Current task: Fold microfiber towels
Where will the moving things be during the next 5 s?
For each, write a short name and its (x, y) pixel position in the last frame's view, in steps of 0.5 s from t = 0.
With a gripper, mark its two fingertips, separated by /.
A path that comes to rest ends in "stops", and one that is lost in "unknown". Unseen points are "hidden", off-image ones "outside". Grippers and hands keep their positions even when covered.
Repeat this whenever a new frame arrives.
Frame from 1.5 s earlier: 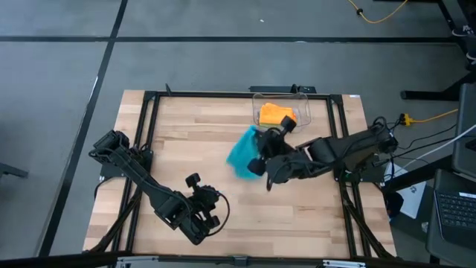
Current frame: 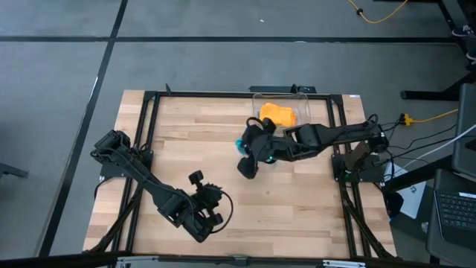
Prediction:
blue microfiber towel: (255, 149) (251, 148) (246, 148) (244, 148) (244, 148) (242, 149) (240, 152) (240, 155) (241, 158) (239, 162) (238, 151)
robot's left gripper: (220, 190)/(221, 192) (237, 180)/(238, 182) (240, 156)/(246, 163) (240, 141)/(248, 148) (240, 139)/(248, 146) (237, 150)/(243, 157) (228, 162)/(233, 169) (225, 168)/(230, 175) (224, 175)/(224, 175) (213, 168)/(213, 168) (210, 139)/(210, 139)
robot's right gripper: (241, 144)/(241, 143) (239, 147)/(239, 146) (240, 139)/(240, 139) (240, 139)/(240, 138) (237, 144)/(237, 144) (238, 138)/(238, 138) (240, 136)/(240, 136) (245, 138)/(245, 138) (255, 140)/(255, 139) (274, 141)/(274, 141) (274, 143)/(274, 143)

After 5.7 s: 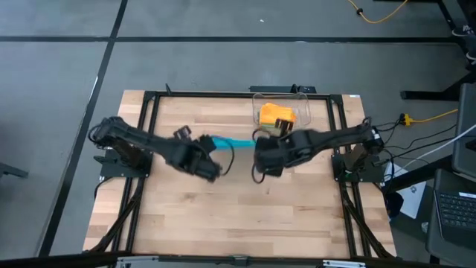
blue microfiber towel: (234, 144) (229, 180) (228, 185) (228, 180) stops
robot's left gripper: (202, 141)/(202, 141) (206, 197)/(206, 197) (200, 210)/(200, 210) (200, 186)/(200, 186) (196, 175)/(197, 176) (193, 163)/(196, 167) (187, 166)/(189, 169) (180, 178)/(182, 182) (188, 185)/(189, 190) (196, 174)/(196, 179) (204, 164)/(203, 168)
robot's right gripper: (269, 140)/(269, 140) (258, 206)/(258, 206) (262, 216)/(262, 216) (257, 183)/(257, 183) (258, 176)/(258, 174) (260, 172)/(262, 166) (259, 185)/(260, 179) (275, 200)/(277, 194) (273, 210)/(273, 204) (275, 190)/(273, 185) (266, 167)/(266, 161)

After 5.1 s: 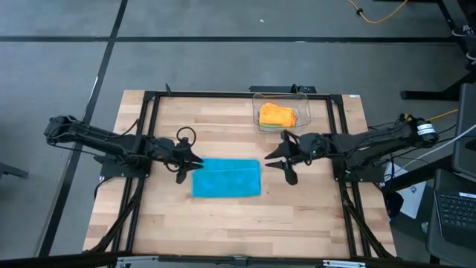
robot's left gripper: (203, 163)/(203, 167) (204, 158)/(204, 162) (205, 152)/(206, 156) (205, 152)/(206, 159) (206, 160)/(207, 166) (205, 160)/(207, 166) (205, 160)/(207, 166) (205, 158)/(207, 164) (202, 166)/(204, 172) (191, 171)/(195, 175) (193, 170)/(196, 175)
robot's right gripper: (265, 165)/(265, 159) (263, 163)/(263, 157) (263, 163)/(263, 157) (259, 169)/(259, 161) (255, 175)/(256, 168) (252, 174)/(254, 166) (254, 175)/(255, 168) (254, 176)/(255, 168) (254, 172)/(255, 170) stops

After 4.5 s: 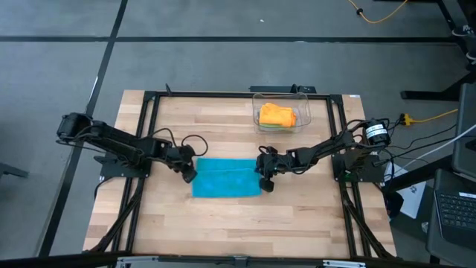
blue microfiber towel: (226, 177) (226, 177) (226, 177) (226, 177) (228, 175) (230, 172) stops
robot's left gripper: (191, 171)/(195, 175) (193, 170)/(196, 175) (195, 172)/(195, 173) (197, 175)/(197, 175) (204, 169)/(204, 169) (204, 167)/(204, 167) (200, 160)/(200, 160) (199, 157)/(200, 158) (198, 156)/(201, 160) (199, 154)/(201, 157) (198, 152)/(200, 155)
robot's right gripper: (255, 171)/(255, 171) (255, 171)/(255, 171) (255, 171)/(255, 171) (254, 169)/(254, 169) (254, 163)/(254, 162) (259, 155)/(259, 155) (260, 151)/(261, 150) (259, 152)/(261, 149) (258, 162)/(260, 157) (247, 170)/(249, 165) (227, 175)/(228, 170)

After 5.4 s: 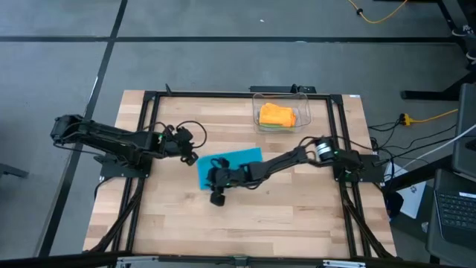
blue microfiber towel: (231, 169) (239, 177) (247, 186) (251, 189) stops
robot's left gripper: (191, 139)/(194, 143) (191, 143)/(193, 147) (192, 146)/(194, 150) (211, 183)/(211, 187) (219, 202)/(217, 209) (228, 207)/(225, 217) (227, 210)/(224, 220) (230, 209)/(227, 219) (231, 207)/(228, 217) (232, 207)/(229, 214) (229, 213)/(229, 214)
robot's right gripper: (207, 184)/(208, 178) (218, 207)/(218, 201) (255, 220)/(256, 214) (260, 230)/(262, 224) (255, 233)/(257, 227) (254, 227)/(259, 216) (254, 231)/(257, 219) (254, 233)/(256, 221) (254, 229)/(257, 218) (253, 225)/(255, 219) (253, 223)/(254, 223)

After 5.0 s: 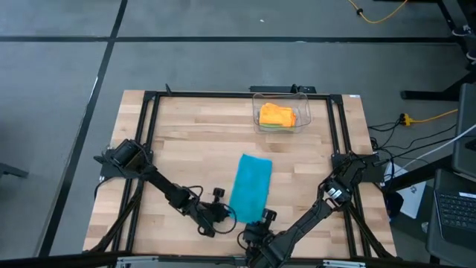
robot's left gripper: (229, 213)/(229, 214) (225, 220)/(225, 220) (227, 217)/(227, 217) (232, 200)/(232, 200) (234, 188)/(234, 188) (231, 184)/(231, 184) (232, 173)/(232, 173) (239, 170)/(239, 170) (237, 169)/(237, 169) (236, 166)/(236, 169) (231, 160)/(231, 164)
robot's right gripper: (253, 223)/(254, 223) (248, 229)/(248, 229) (247, 226)/(247, 225) (253, 212)/(253, 212) (250, 203)/(250, 203) (245, 196)/(245, 196) (262, 179)/(262, 179) (268, 175)/(268, 175) (265, 172)/(265, 172) (267, 175)/(269, 171) (274, 175)/(278, 169)

